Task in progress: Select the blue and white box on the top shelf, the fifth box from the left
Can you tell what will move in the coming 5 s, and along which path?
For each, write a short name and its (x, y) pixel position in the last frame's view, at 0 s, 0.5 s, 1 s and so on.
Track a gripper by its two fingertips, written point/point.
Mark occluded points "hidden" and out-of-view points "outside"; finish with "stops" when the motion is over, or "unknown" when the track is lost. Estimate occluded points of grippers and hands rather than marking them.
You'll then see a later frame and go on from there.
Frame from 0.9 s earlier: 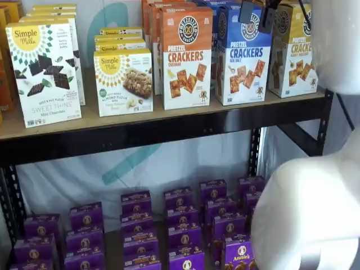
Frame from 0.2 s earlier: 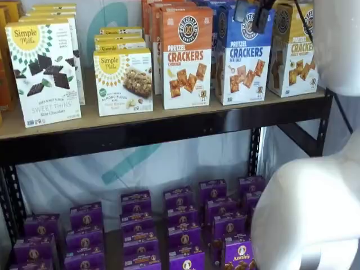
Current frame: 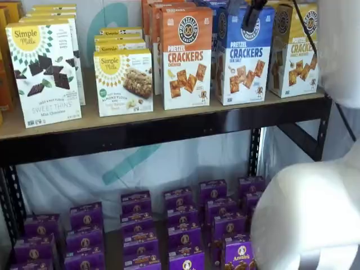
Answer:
black robot gripper: (232, 14)/(247, 30) (227, 4)/(236, 21) (232, 1)/(240, 16) (234, 4)/(241, 19) (235, 7)/(242, 23) (237, 13)/(244, 29) (240, 19)/(247, 33) (240, 20)/(247, 34) (239, 22)/(246, 34) (238, 23)/(245, 34) (237, 24)/(244, 34)

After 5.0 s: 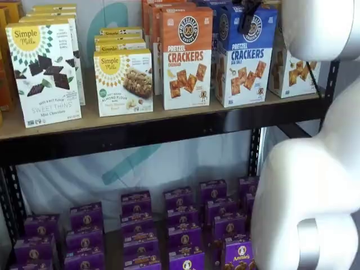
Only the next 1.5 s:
blue and white pretzel crackers box: (246, 56) (249, 54) (257, 59) (263, 73)
black robot gripper: (237, 24)/(244, 34) (241, 21)/(247, 30) (249, 24)/(255, 34) (254, 36)/(261, 47)

